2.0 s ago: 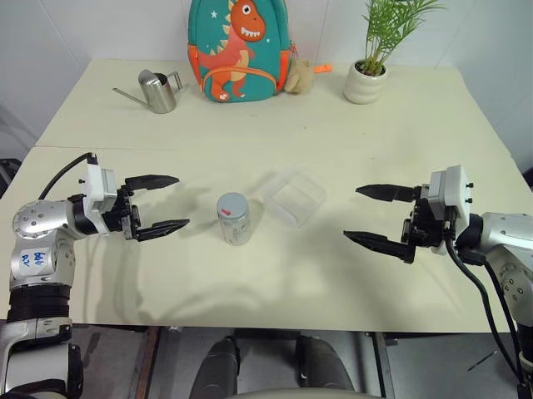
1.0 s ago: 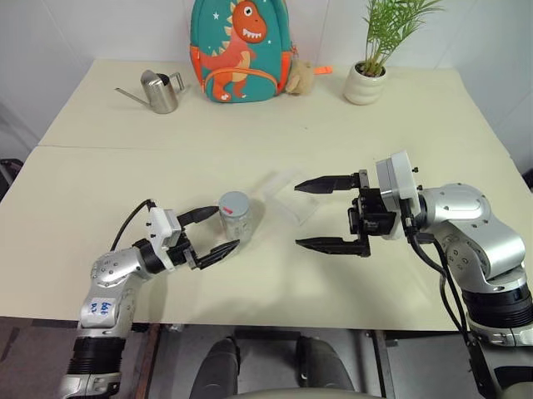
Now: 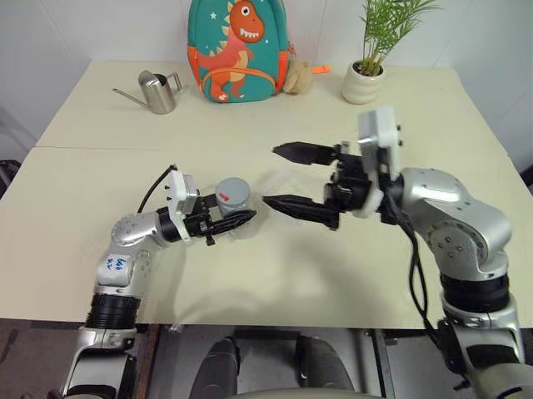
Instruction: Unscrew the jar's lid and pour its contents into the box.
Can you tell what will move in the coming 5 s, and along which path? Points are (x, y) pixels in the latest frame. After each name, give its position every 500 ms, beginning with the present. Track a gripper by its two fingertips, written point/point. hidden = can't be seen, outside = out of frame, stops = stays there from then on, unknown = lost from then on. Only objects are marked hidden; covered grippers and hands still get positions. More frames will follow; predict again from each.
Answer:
silver jar: (236, 213) (248, 209) (248, 209) (252, 214) (252, 219) (248, 212) (246, 204) stops
grey jar lid with red mark: (232, 192) (245, 187) (244, 185) (252, 193) (253, 196) (246, 188) (243, 180) stops
left gripper: (242, 195)/(257, 213) (253, 193)/(266, 213) (253, 192)/(266, 212) (261, 197)/(272, 224) (263, 202)/(273, 230) (257, 194)/(268, 219) (254, 186)/(266, 209) (253, 182)/(265, 203) stops
right gripper: (272, 150)/(261, 199) (235, 168)/(220, 207) (233, 165)/(217, 195) (231, 177)/(232, 211) (227, 184)/(236, 220) (226, 164)/(231, 206) (225, 152)/(221, 195) (252, 136)/(243, 177) (273, 129)/(261, 169) (228, 151)/(217, 195) (259, 143)/(249, 185)

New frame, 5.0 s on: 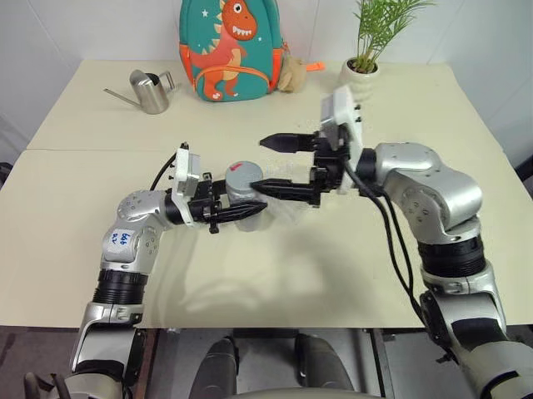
silver jar: (247, 201) (247, 202) (248, 202) (249, 202) (249, 202) (248, 202) (247, 190) (248, 169) (249, 147) (271, 137) (299, 132)
grey jar lid with red mark: (244, 176) (244, 178) (245, 178) (246, 177) (247, 178) (260, 139) (308, 148) (338, 180) (368, 212) (379, 220) (383, 220)
left gripper: (255, 183)/(267, 204) (256, 184)/(268, 206) (256, 184)/(269, 206) (257, 184)/(270, 206) (257, 185)/(271, 207) (257, 185)/(270, 208) (256, 175)/(269, 197) (258, 153)/(270, 175) (259, 131)/(270, 152) (281, 125)/(294, 142) (314, 132)/(322, 137)
right gripper: (259, 143)/(249, 185) (270, 148)/(262, 189) (250, 143)/(241, 186) (242, 152)/(232, 193) (237, 155)/(231, 195) (248, 122)/(242, 148) (298, 123)/(287, 148) (328, 142)/(314, 171) (359, 162)/(342, 193) (360, 169)/(341, 203) (358, 172)/(337, 205)

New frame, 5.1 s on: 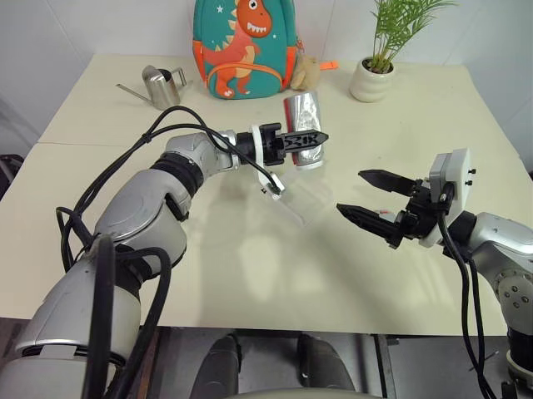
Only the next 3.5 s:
silver jar: (304, 131) (308, 129) (261, 124) (168, 148) (139, 176) (145, 194) (165, 208) (182, 216)
grey jar lid with red mark: (384, 219) (383, 219) (380, 218) (372, 215) (369, 215) stops
brown almond: hidden (311, 197) (309, 197) (303, 195) (300, 195) stops
brown almond: hidden (306, 207) (306, 215) (301, 213) (299, 212) stops
brown almond: hidden hidden (296, 210) (289, 208) (288, 209) stops
left gripper: (321, 133)/(328, 136) (322, 136)/(331, 137) (269, 122)/(285, 117) (156, 137)/(187, 143) (125, 164)/(169, 171) (124, 183)/(165, 200) (144, 191)/(170, 220) (162, 194)/(178, 232)
right gripper: (358, 173)/(336, 205) (356, 171)/(334, 203) (351, 176)/(331, 207) (337, 181)/(322, 215) (331, 186)/(317, 219) (338, 187)/(324, 221) (349, 183)/(335, 217) (360, 181)/(346, 215)

